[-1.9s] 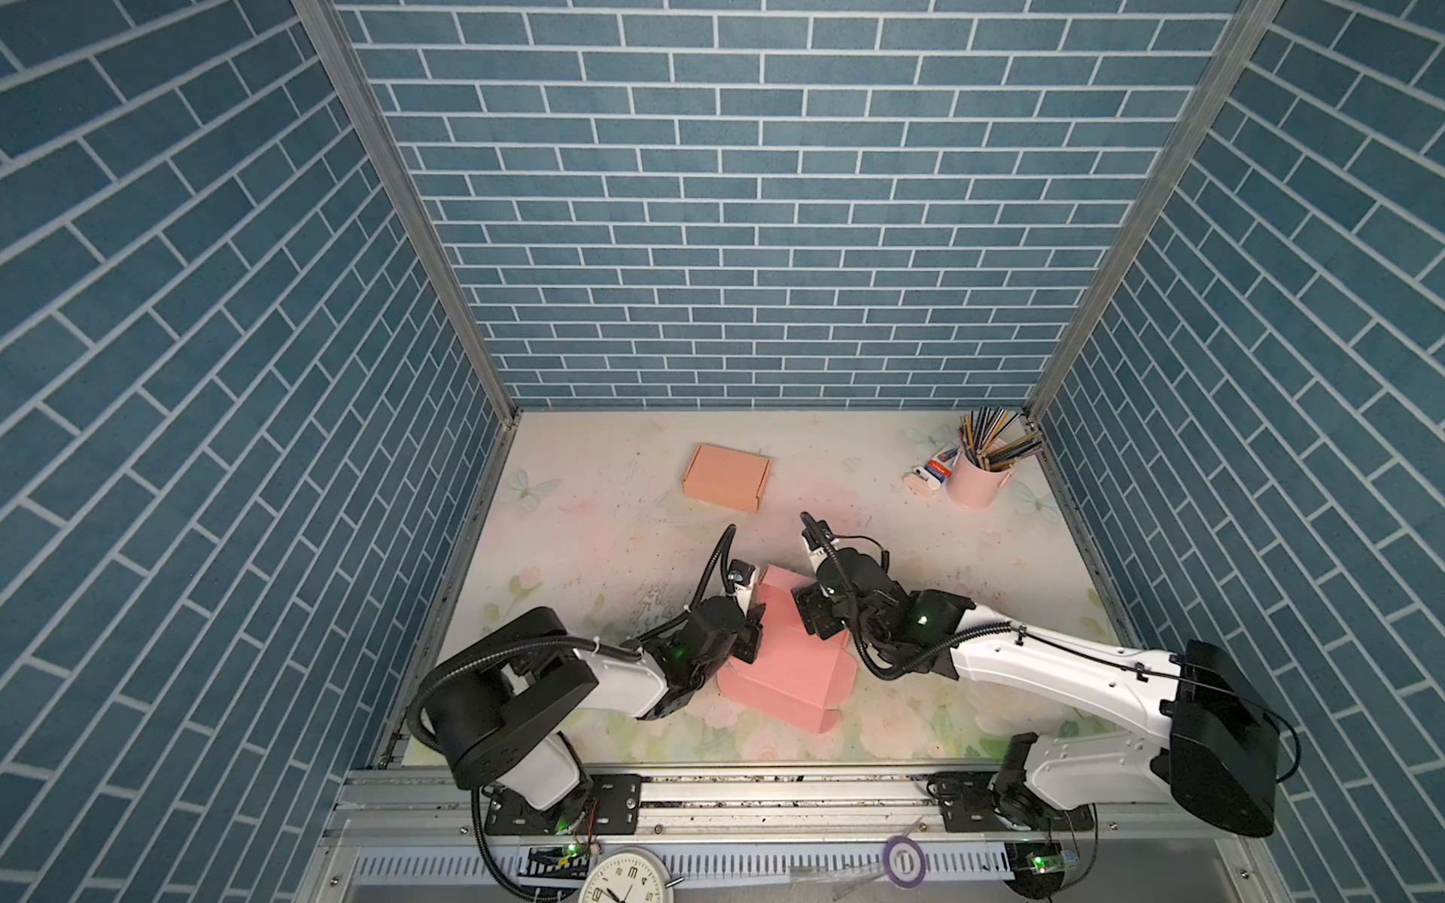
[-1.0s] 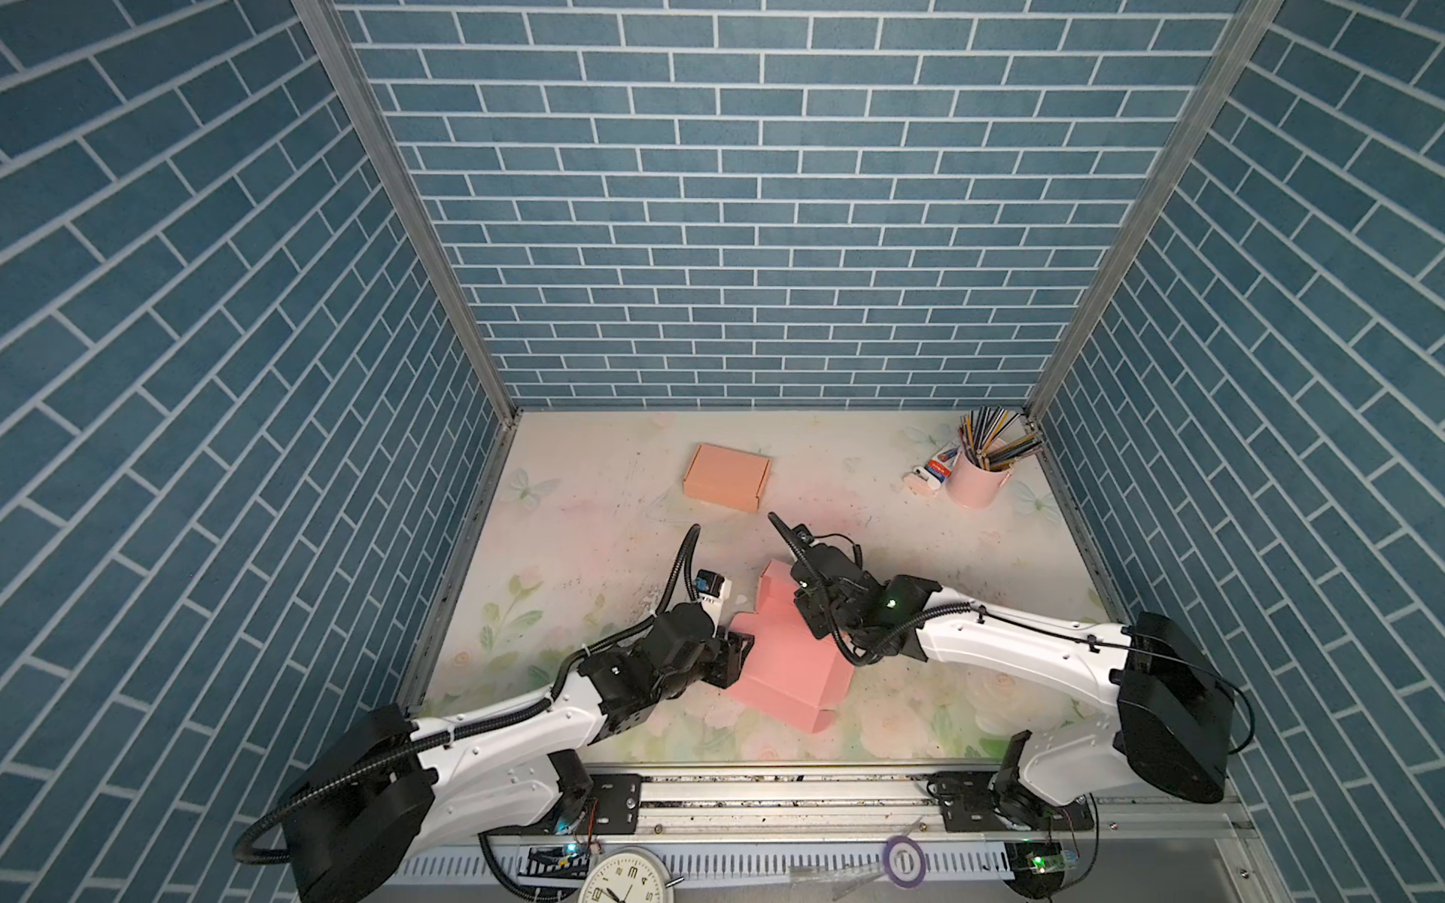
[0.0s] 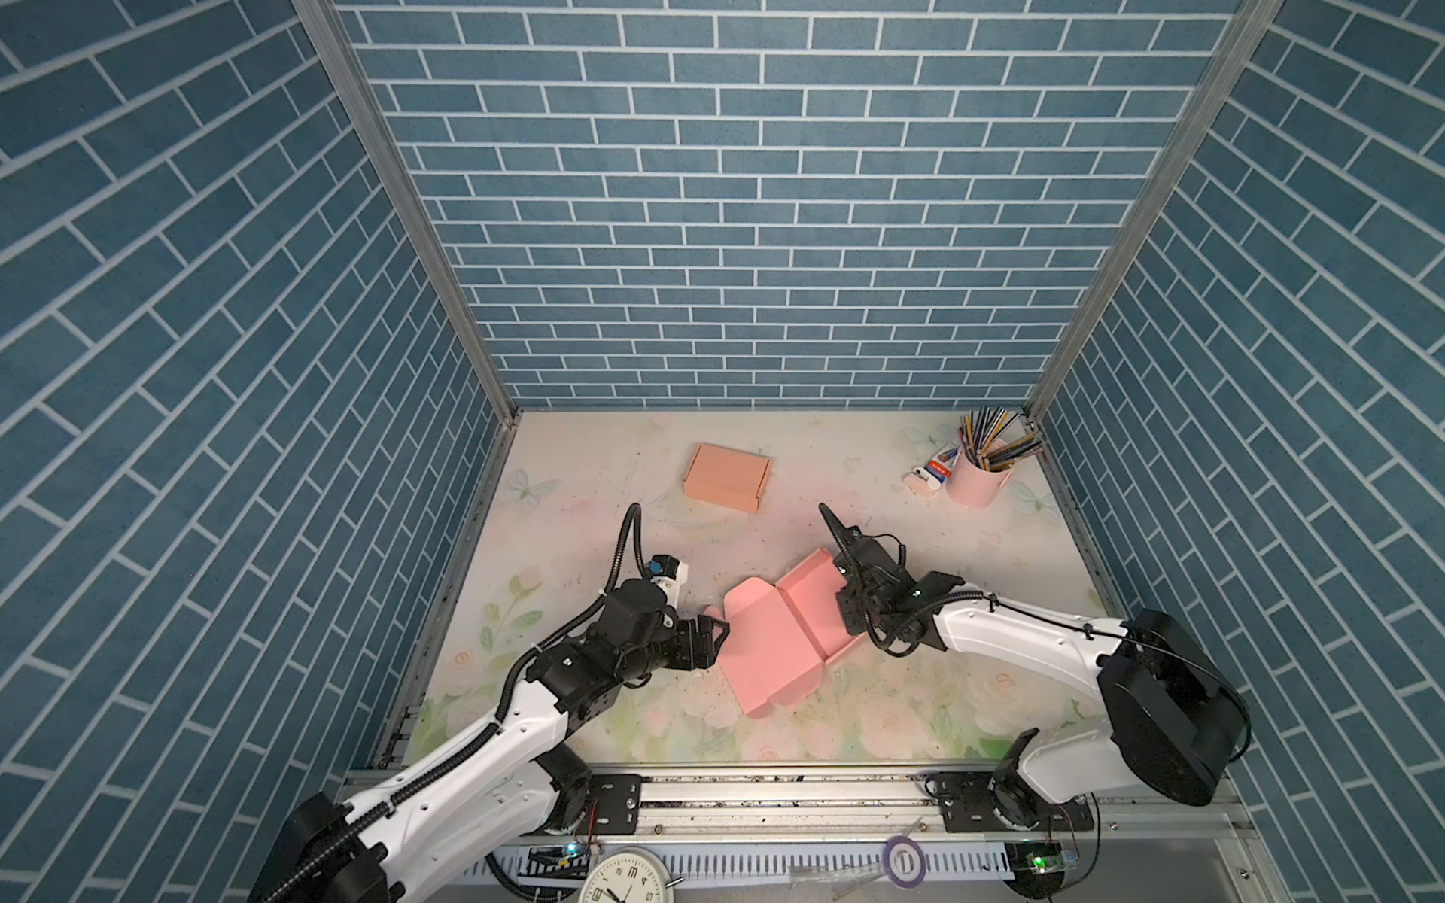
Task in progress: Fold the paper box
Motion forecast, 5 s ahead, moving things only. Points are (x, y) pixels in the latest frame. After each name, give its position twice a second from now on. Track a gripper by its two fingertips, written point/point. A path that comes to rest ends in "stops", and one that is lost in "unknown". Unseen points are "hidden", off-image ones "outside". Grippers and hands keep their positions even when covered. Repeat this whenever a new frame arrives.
robot's left gripper: (688, 625)/(728, 628) (686, 638)/(721, 634) (717, 644)/(746, 638) (737, 632)/(746, 629) (738, 629)/(742, 628) (744, 620)/(745, 620) (755, 598)/(756, 598) (755, 592)/(756, 593) (749, 590)/(750, 591) stops
robot's right gripper: (848, 600)/(864, 594) (852, 608)/(868, 604) (849, 610)/(866, 605) (849, 613)/(866, 608) (846, 608)/(872, 601) (854, 612)/(890, 602) (852, 600)/(888, 584) (817, 594)/(856, 565) (811, 571)/(843, 545) (796, 557)/(816, 537) (794, 563)/(801, 555)

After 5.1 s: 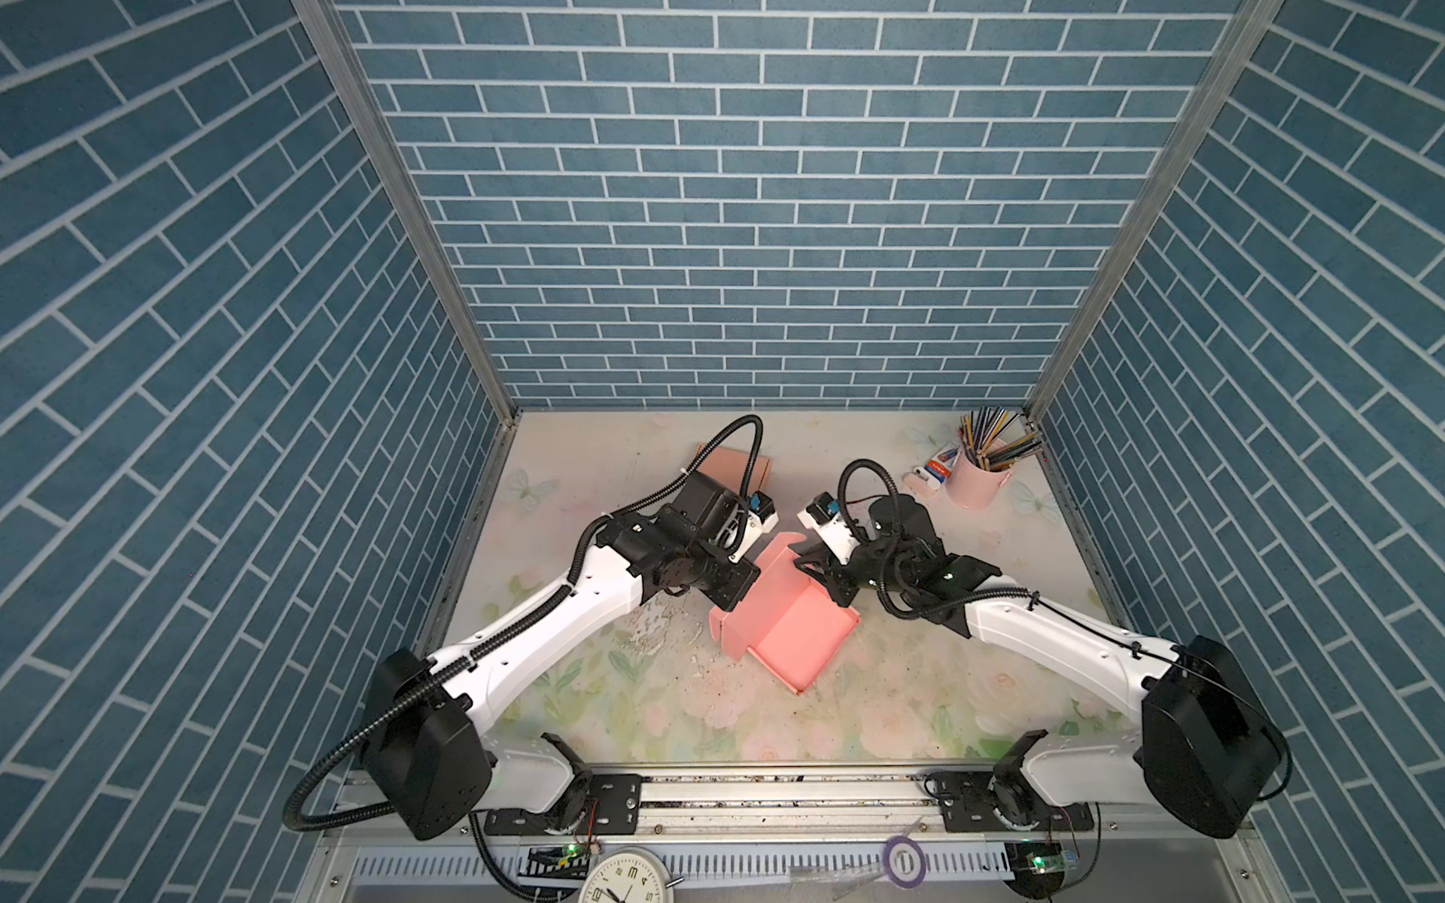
pink paper box: (786, 614) (787, 614) (791, 611) (792, 609) (792, 607) (789, 599) (784, 576) (784, 565) (790, 571) (796, 577) (802, 582)
robot's left gripper: (751, 580)/(752, 581) (727, 566)/(753, 584) (711, 590)/(738, 601) (721, 581)/(741, 588) (731, 586)/(734, 587) (735, 584)/(736, 584) (742, 553)/(742, 554) (739, 538)/(740, 538) (749, 550)/(750, 550) (751, 561)/(752, 561) (756, 570)/(757, 570)
robot's right gripper: (795, 563)/(799, 557) (811, 562)/(812, 561) (837, 574)/(838, 574) (838, 573)/(839, 573) (840, 571)/(841, 570) (840, 569)/(841, 568) (829, 547)/(833, 545) (824, 543)/(830, 540) (827, 544)/(833, 542) (833, 556)/(840, 554) (837, 564)/(844, 562)

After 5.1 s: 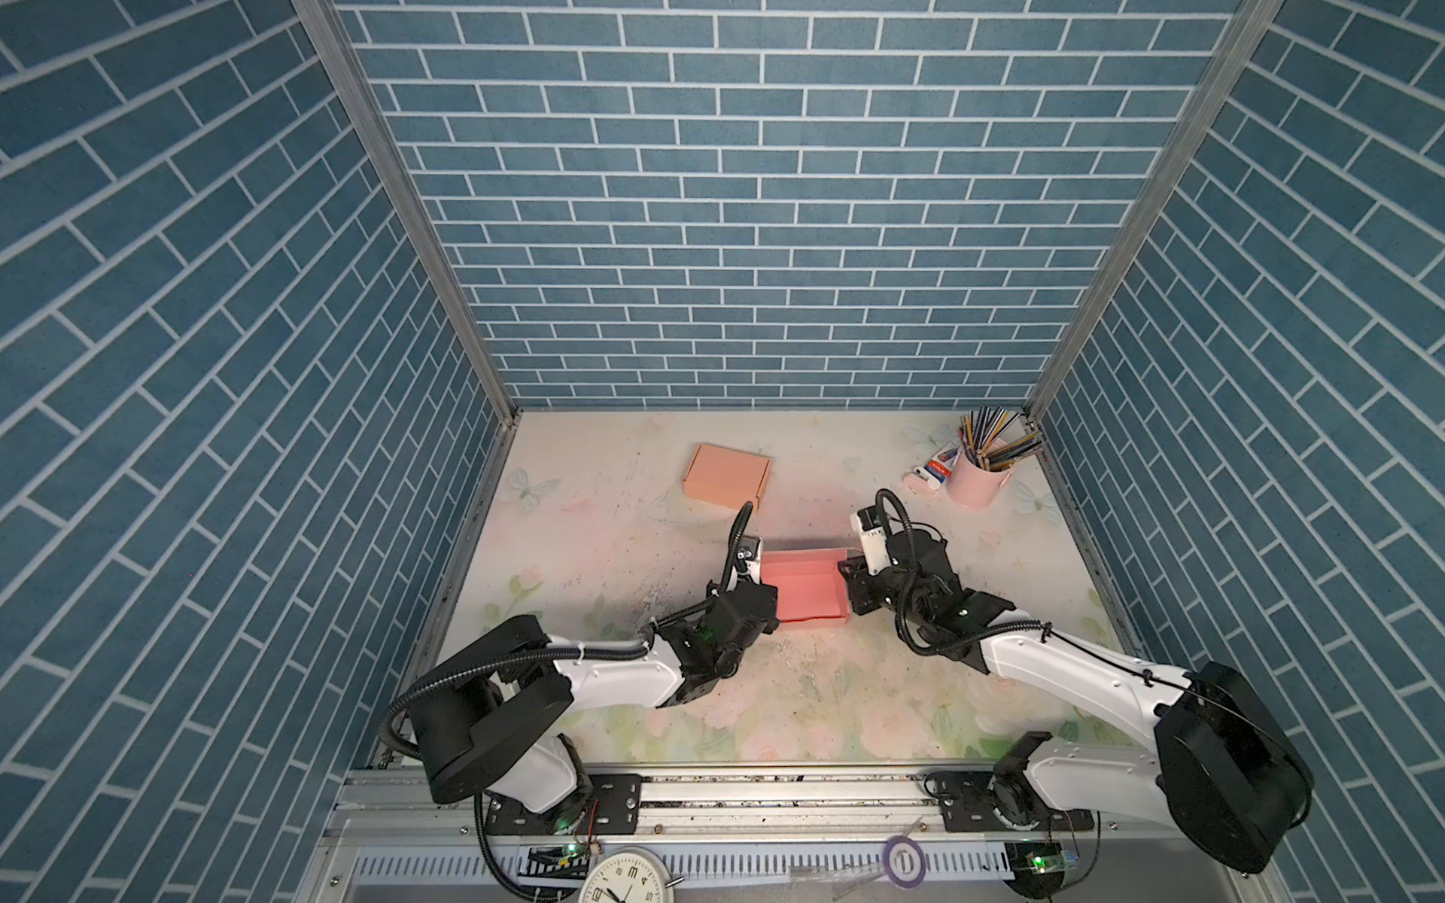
robot's left gripper: (757, 571)/(758, 571) (757, 578)/(758, 578) (760, 581)/(760, 582) (764, 591)/(764, 592) (766, 594)/(767, 594) (767, 600)/(778, 604) (771, 613)/(802, 628) (767, 614)/(814, 641) (754, 577)/(800, 594) (755, 575)/(794, 584) (756, 599)/(789, 606)
robot's right gripper: (838, 566)/(844, 564) (838, 572)/(845, 569) (840, 587)/(846, 585) (846, 596)/(853, 594) (848, 606)/(862, 601) (853, 599)/(878, 591) (851, 581)/(882, 572) (839, 564)/(871, 554) (832, 571)/(862, 561) (837, 591)/(866, 581) (842, 606)/(871, 597)

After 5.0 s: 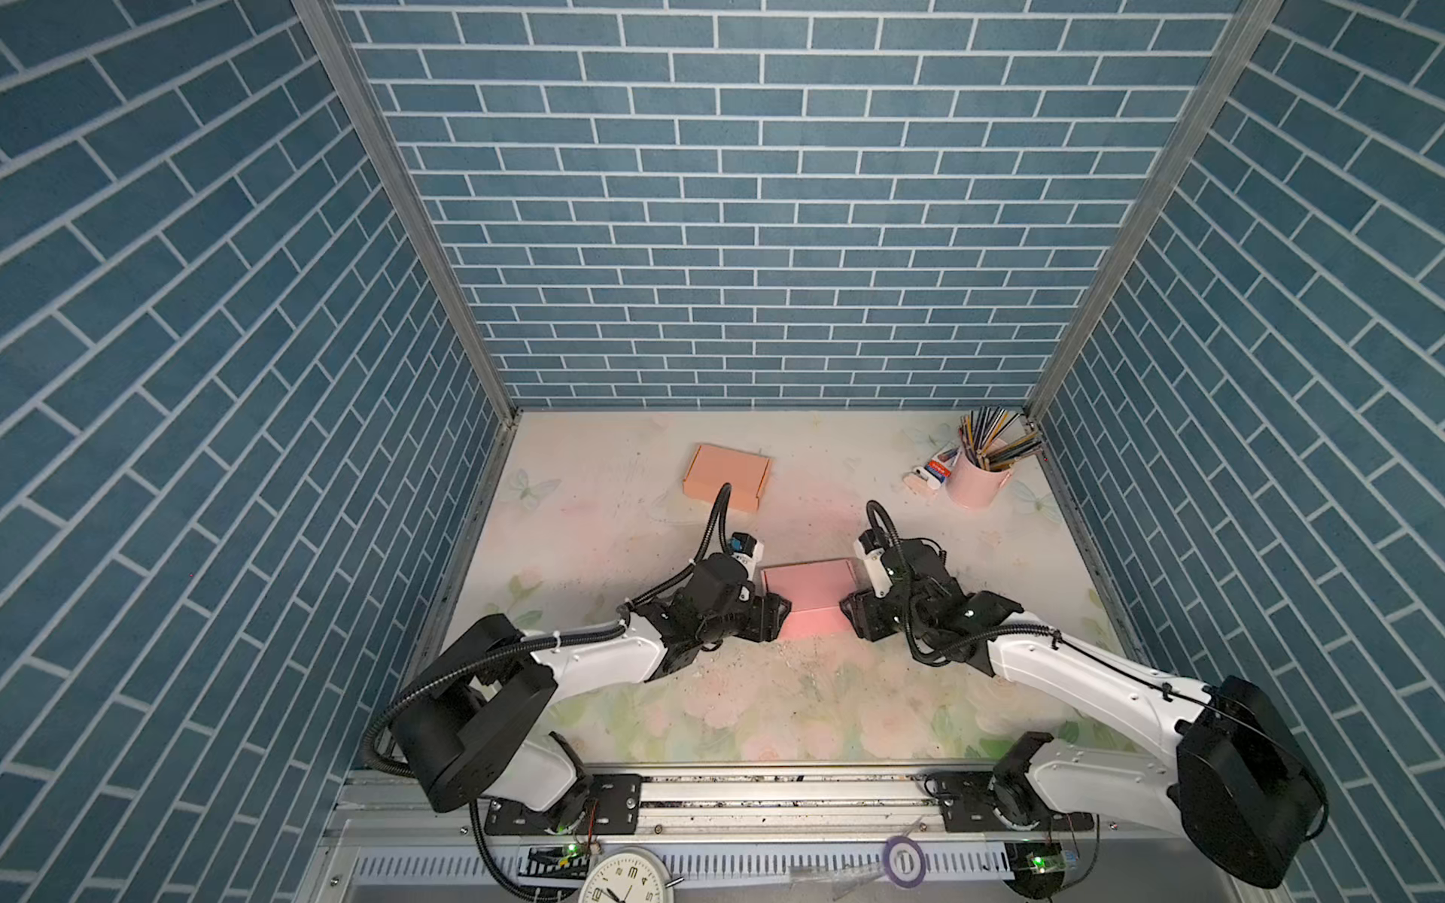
robot's left gripper: (755, 598)/(789, 606) (757, 605)/(786, 611) (755, 606)/(782, 612) (756, 607)/(781, 613) (755, 603)/(780, 608) (757, 603)/(781, 608) (754, 603)/(777, 608) (746, 605)/(773, 611) (745, 618)/(773, 626) (756, 630)/(782, 638) (760, 634)/(786, 641)
robot's right gripper: (842, 605)/(870, 595) (848, 610)/(876, 602) (850, 612)/(877, 605) (847, 609)/(875, 602) (842, 604)/(869, 598) (839, 613)/(865, 608) (830, 620)/(854, 614) (830, 622)/(857, 616) (831, 633)/(859, 626) (828, 638)/(856, 631) (824, 644)/(852, 637)

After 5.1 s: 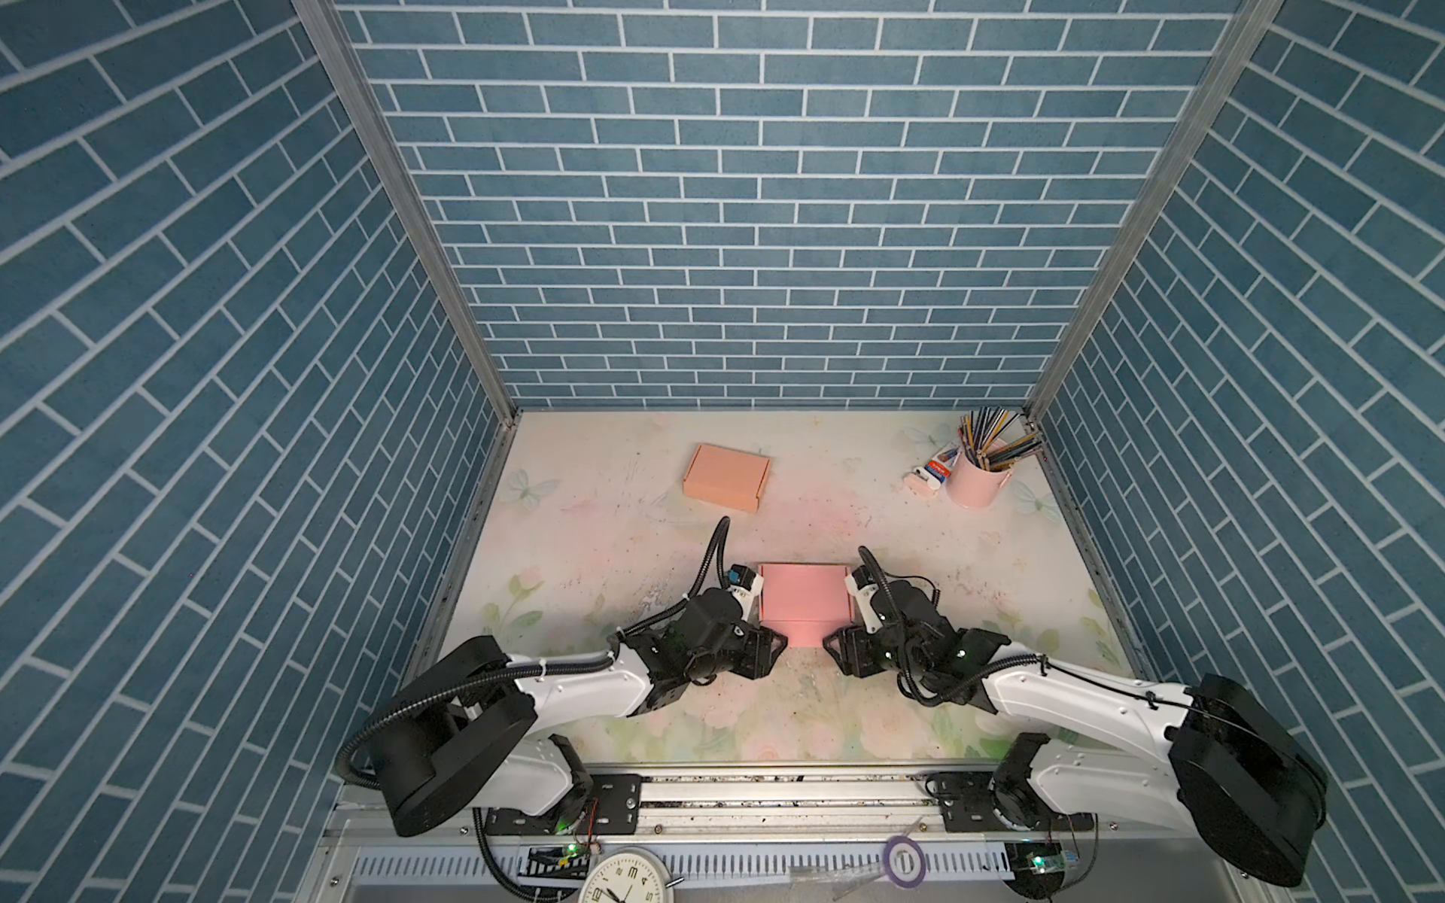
robot's left gripper: (761, 635)/(786, 642) (762, 639)/(787, 647) (761, 640)/(783, 647) (745, 622)/(776, 630) (752, 609)/(776, 614) (759, 605)/(780, 610) (748, 609)/(774, 614) (743, 564)/(770, 568) (757, 558)/(781, 561) (755, 584)/(777, 588) (762, 600)/(784, 605)

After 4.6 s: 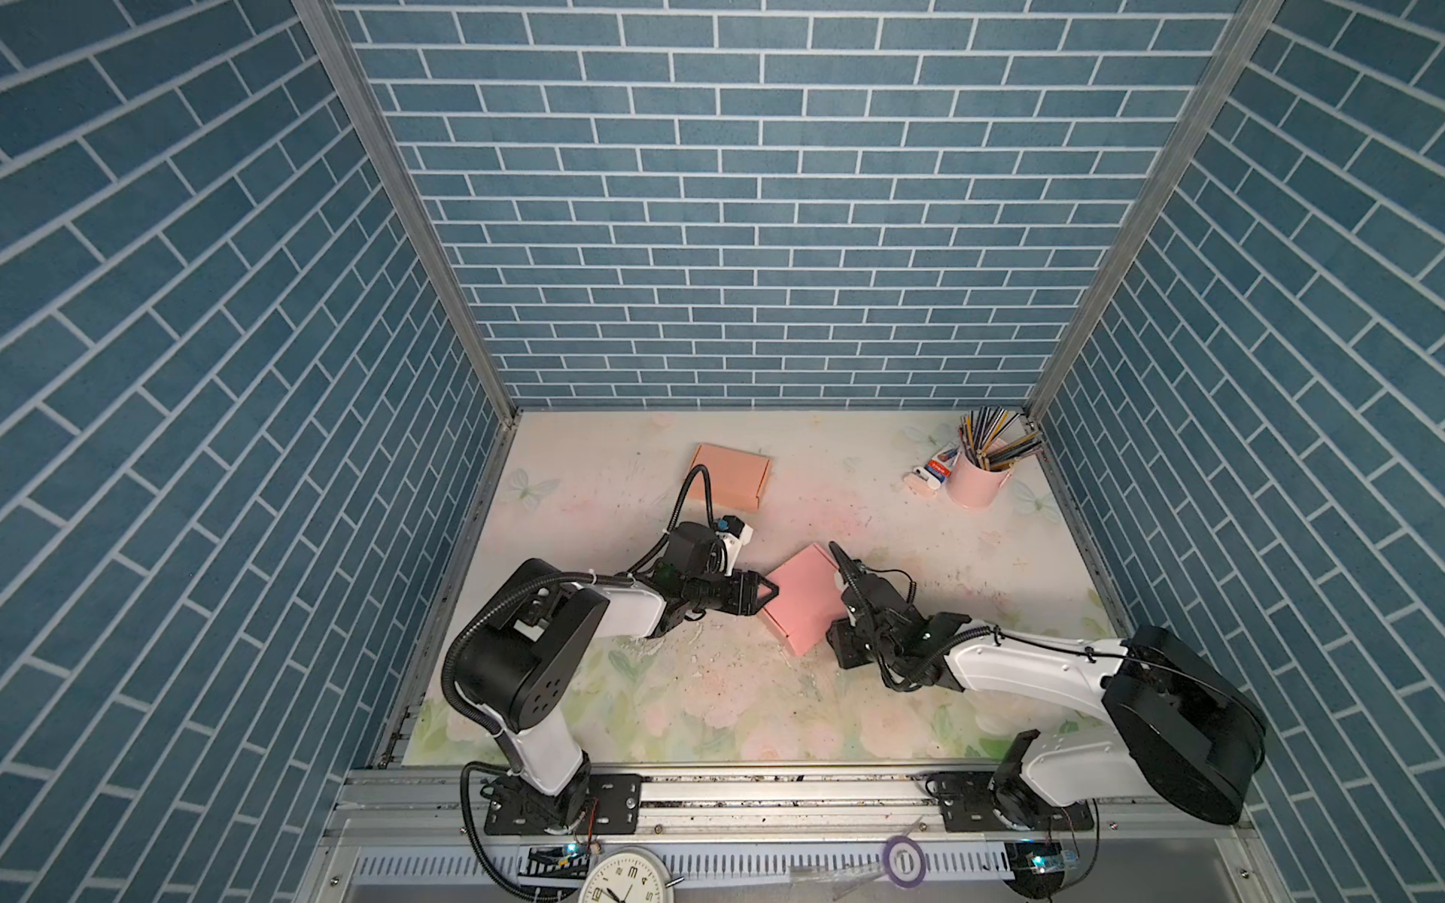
robot's left gripper: (756, 587)/(777, 591) (762, 602)/(784, 607) (758, 618)/(780, 622) (751, 628)/(774, 631) (739, 619)/(768, 625) (750, 652)/(782, 669) (760, 680)/(793, 700) (764, 679)/(797, 699) (762, 678)/(795, 697) (757, 674)/(792, 690) (755, 668)/(790, 682)
robot's right gripper: (827, 637)/(845, 633) (825, 637)/(844, 633) (817, 643)/(834, 638) (814, 650)/(832, 644) (818, 652)/(837, 646) (826, 622)/(850, 616) (823, 582)/(849, 577) (816, 573)/(843, 567) (811, 570)/(838, 565) (807, 578)/(833, 573) (805, 581)/(830, 575)

